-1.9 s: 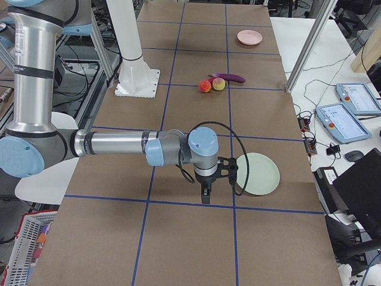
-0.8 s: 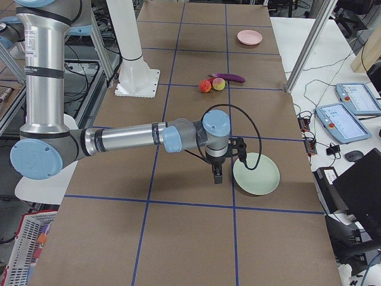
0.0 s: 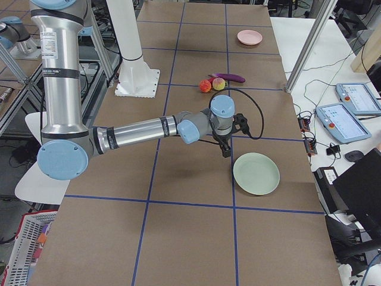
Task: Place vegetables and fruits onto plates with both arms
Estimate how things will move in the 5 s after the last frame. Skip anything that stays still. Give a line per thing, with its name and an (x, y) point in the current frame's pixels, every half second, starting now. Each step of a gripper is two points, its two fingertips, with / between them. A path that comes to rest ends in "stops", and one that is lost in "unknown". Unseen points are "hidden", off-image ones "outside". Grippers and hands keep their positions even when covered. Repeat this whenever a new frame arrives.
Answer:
red pomegranate: (205, 86) hidden hidden hidden (205, 86) (205, 86) (205, 86) (218, 94) (235, 112) (248, 134) (249, 151)
robot's right gripper: (218, 138)/(225, 155) (221, 108)/(224, 123) (213, 87)/(214, 99) (206, 76)/(207, 86) (205, 77)/(206, 86) (205, 80)/(205, 89) (204, 83)/(205, 90) (214, 85)/(216, 93) (232, 105)/(236, 113) (250, 135)/(257, 145) (254, 154)/(261, 166)

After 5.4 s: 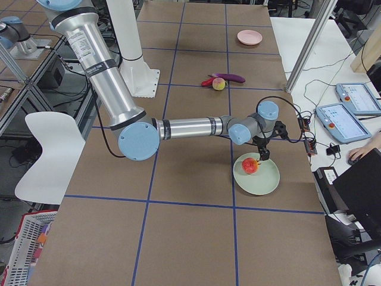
red pomegranate: (250, 166) (254, 161) stops
yellow-pink peach: (218, 84) (218, 84) (218, 84) (218, 84) (218, 84) (218, 84) (218, 84) (231, 90) (242, 98) (248, 129) (255, 159)
robot's right gripper: (255, 141)/(261, 155) (245, 103)/(248, 116) (231, 78)/(233, 88) (222, 73)/(223, 82) (219, 78)/(220, 86) (219, 78)/(220, 86) (218, 80)/(220, 87) (224, 80)/(225, 86) (243, 94)/(247, 101) (260, 130)/(267, 140) (260, 163)/(268, 175)

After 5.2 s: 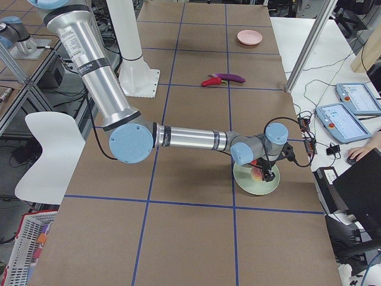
yellow-pink peach: (258, 174) (253, 172) (248, 170) (242, 169) stops
robot's left gripper: (207, 4)/(205, 8) (207, 4)/(205, 8) (207, 4)/(205, 8) (209, 3)/(207, 8) (219, 3)/(216, 7) (225, 13)/(224, 17) (226, 37)/(225, 42) (227, 61)/(226, 67) (227, 70)/(227, 77) (227, 74)/(227, 80) (226, 76)/(226, 82)
robot's right gripper: (258, 166)/(264, 179) (254, 166)/(261, 182) (248, 161)/(254, 180) (224, 179)/(227, 200) (212, 188)/(213, 210) stops

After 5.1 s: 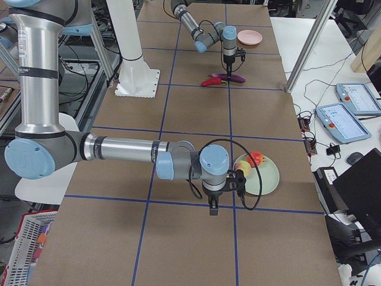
purple eggplant: (229, 77) (235, 71) (244, 55) (252, 38) (251, 36) (251, 34) stops
red chili pepper: (213, 82) (213, 82) (213, 82) (213, 82) (213, 82) (213, 82) (213, 82) (213, 82) (214, 82) (215, 82) (229, 68)
robot's left gripper: (226, 77)/(226, 82) (229, 76)/(229, 79) (243, 57)/(242, 60) (250, 36)/(249, 39) (247, 32)/(245, 37) (248, 31)/(246, 38) (242, 41)/(242, 47) (221, 67)/(224, 74) (206, 80)/(209, 88) (206, 83)/(207, 87) (216, 73)/(217, 76)

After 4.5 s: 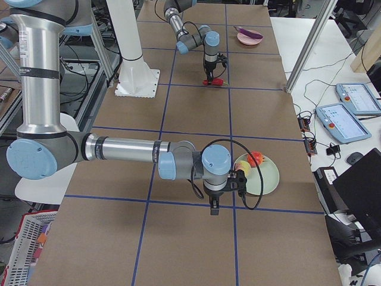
red chili pepper: (215, 82) (229, 68) (239, 57) (243, 50) (247, 42) (249, 39) stops
robot's left gripper: (206, 83)/(207, 87) (216, 73)/(217, 76) (236, 51)/(236, 54) (243, 37)/(242, 39) (242, 35)/(241, 39) (241, 25)/(238, 30) (227, 9)/(225, 14) (211, 3)/(209, 7) (207, 0)/(205, 5) stops

